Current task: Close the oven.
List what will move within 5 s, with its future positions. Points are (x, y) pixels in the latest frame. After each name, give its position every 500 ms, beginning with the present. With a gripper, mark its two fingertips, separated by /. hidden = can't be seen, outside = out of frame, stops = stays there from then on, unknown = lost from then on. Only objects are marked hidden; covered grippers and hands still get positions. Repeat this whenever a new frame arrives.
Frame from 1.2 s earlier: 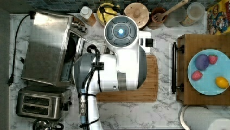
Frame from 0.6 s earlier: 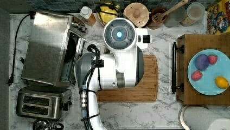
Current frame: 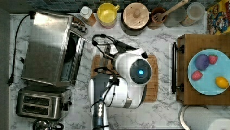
glass toaster oven door: (92, 65) (92, 65) (92, 65) (92, 65) (92, 65) (92, 65) (92, 65) (91, 64) (90, 64) (87, 63) (82, 62)
gripper: (116, 57)/(113, 56) (119, 63)/(116, 62) (119, 62)/(117, 62) (113, 67)/(111, 67) (110, 68)/(107, 68) (109, 67)/(107, 66) (108, 67)/(106, 66) (108, 67)/(105, 66) (105, 66)/(102, 65) (100, 65)/(97, 64) (90, 60)/(87, 60)

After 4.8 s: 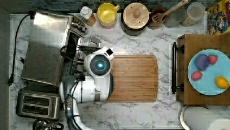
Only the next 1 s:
glass toaster oven door: (84, 62) (80, 61) (73, 59)
gripper: (92, 62)/(89, 62) (84, 61)/(81, 61) (69, 58)/(66, 58)

